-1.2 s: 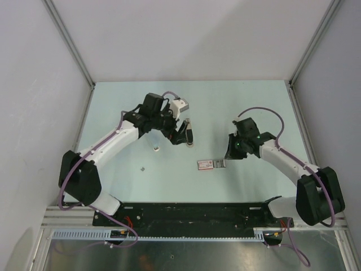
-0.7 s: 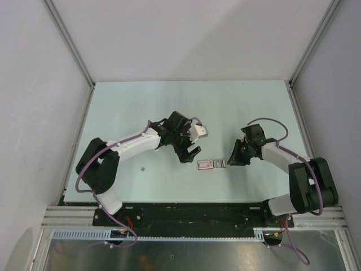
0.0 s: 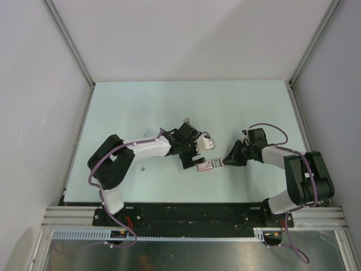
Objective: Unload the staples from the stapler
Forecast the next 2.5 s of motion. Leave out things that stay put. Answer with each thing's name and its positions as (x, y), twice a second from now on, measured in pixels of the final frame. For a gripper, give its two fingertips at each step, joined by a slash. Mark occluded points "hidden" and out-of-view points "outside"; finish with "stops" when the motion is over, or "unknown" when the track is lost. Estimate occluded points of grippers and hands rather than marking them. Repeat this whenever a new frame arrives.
red and white staple box: (210, 165) (207, 165) (204, 166) stops
robot's left gripper: (190, 149)/(194, 165) (193, 148)/(196, 165) (192, 148)/(196, 165) (192, 147)/(195, 164) (191, 144)/(195, 162) (180, 128)/(188, 146)
robot's right gripper: (223, 162)/(224, 162) (217, 163)/(218, 164) (210, 164)/(211, 165) (211, 167)/(212, 168) (213, 169)/(218, 172) (218, 161)/(231, 167)

